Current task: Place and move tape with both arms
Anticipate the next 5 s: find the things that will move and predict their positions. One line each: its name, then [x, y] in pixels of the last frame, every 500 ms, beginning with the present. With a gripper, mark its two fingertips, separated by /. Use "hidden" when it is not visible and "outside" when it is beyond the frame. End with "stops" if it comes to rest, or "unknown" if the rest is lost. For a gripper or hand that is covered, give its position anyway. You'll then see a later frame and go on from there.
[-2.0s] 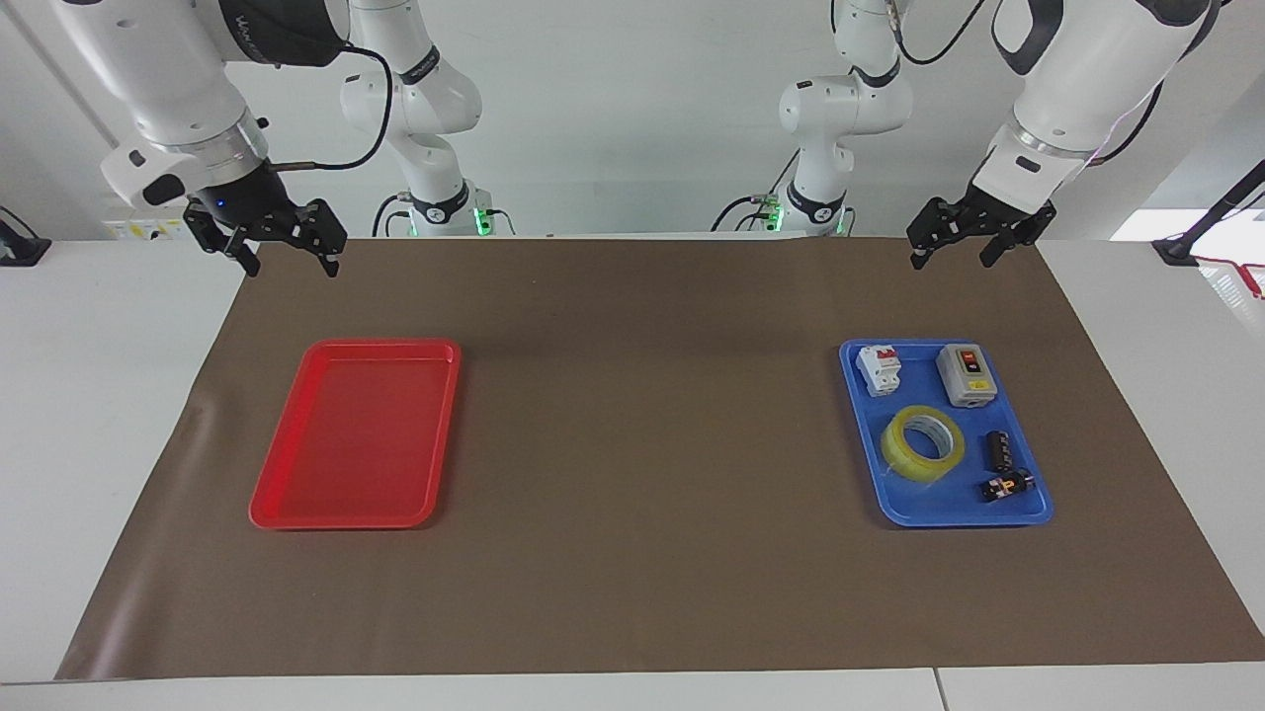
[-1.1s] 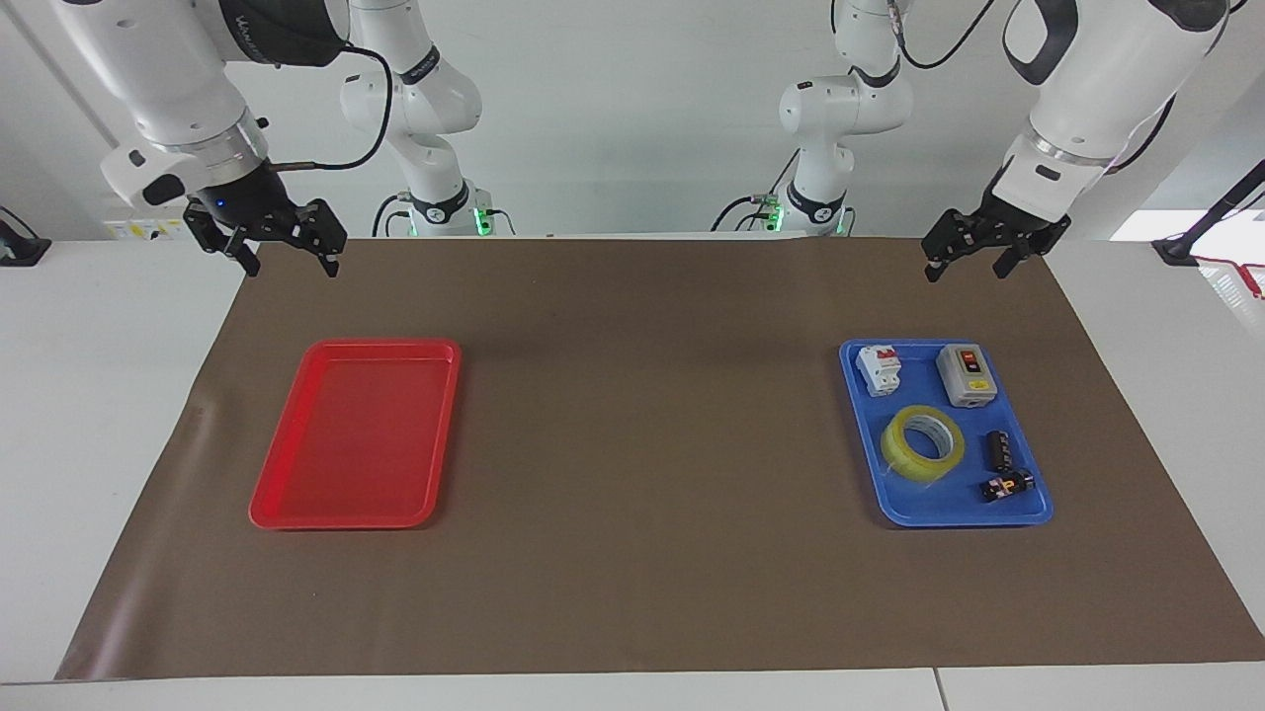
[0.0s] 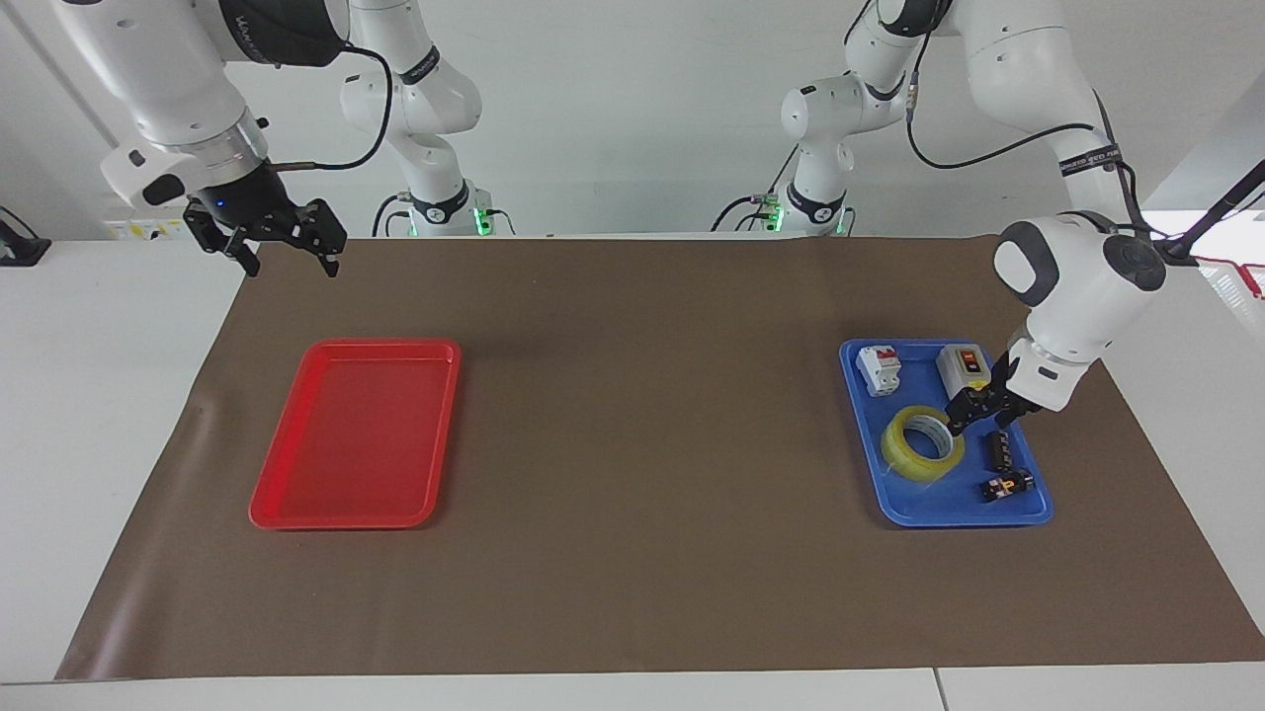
yellow tape roll: [923, 442] [924, 442] [918, 436] [740, 405] [663, 423] [647, 431] stops
robot's left gripper: [958, 433]/[1003, 425] [935, 445]/[966, 440] [957, 433]/[968, 431] [770, 392]/[782, 388] [674, 418]/[685, 414] [660, 429]/[683, 421] [783, 384]/[837, 363] [934, 266]/[997, 258] [928, 249]/[988, 243] stops
robot's right gripper: [256, 269]/[330, 271] [256, 269]/[330, 271] [256, 269]/[330, 271] [256, 269]/[330, 271] [256, 270]/[330, 271] [256, 270]/[330, 271] [263, 271]/[336, 271] [401, 349]/[470, 344] [571, 414]/[630, 408] [592, 435]/[644, 423] [608, 434]/[624, 430]

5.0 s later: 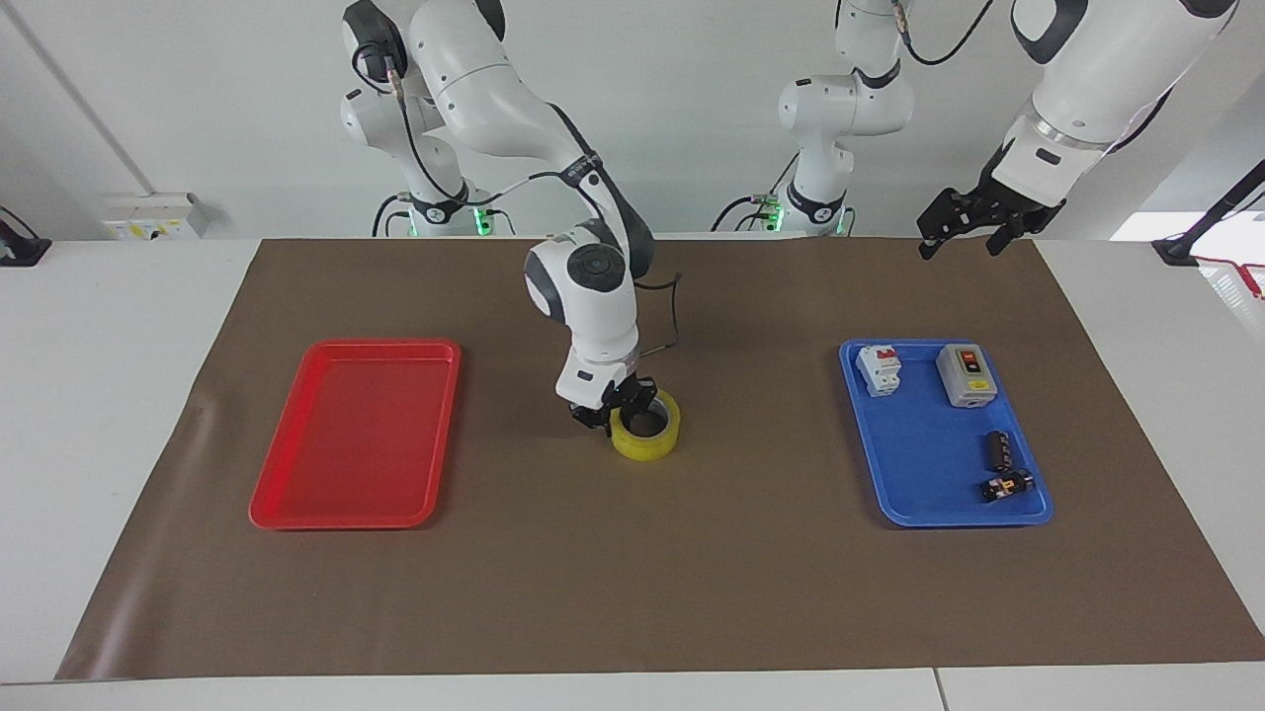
yellow tape roll: [644, 425] [582, 421] [430, 404] [366, 417] stops
robot's right gripper: [608, 435]/[625, 429] [551, 431]/[564, 428] [385, 421]/[400, 417] [331, 436]/[344, 430] [331, 432]/[344, 426] [298, 435]/[344, 421] [266, 319]/[338, 327] [255, 244]/[327, 254] stops

